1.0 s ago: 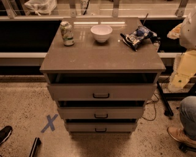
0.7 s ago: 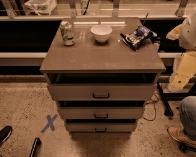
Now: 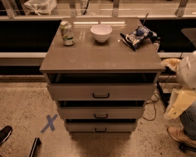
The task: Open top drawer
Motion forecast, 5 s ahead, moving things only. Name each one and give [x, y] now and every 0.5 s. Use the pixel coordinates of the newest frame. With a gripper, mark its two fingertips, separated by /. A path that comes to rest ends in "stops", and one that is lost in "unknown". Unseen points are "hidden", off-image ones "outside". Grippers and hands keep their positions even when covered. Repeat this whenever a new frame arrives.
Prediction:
robot gripper with yellow fingers: [162, 63]/[166, 118] [157, 70]/[159, 121] [155, 70]/[156, 119] [152, 78]/[154, 125] [149, 86]/[151, 130] [144, 86]/[147, 127] [139, 85]/[143, 124] [136, 83]/[141, 120] [136, 77]/[141, 113] [134, 79]/[138, 112] [132, 81]/[136, 112]

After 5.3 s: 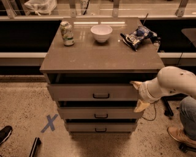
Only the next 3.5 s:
gray drawer with black handle: [101, 86] [101, 88] [101, 90] [101, 96] [101, 102] [101, 106] stops
robot gripper with yellow fingers: [130, 82]/[134, 111] [131, 85]/[135, 114] [131, 89]/[136, 116] [133, 97]/[138, 123] [135, 107]/[141, 132] [137, 111]/[145, 138] [138, 100]/[147, 138] [139, 89]/[150, 138]

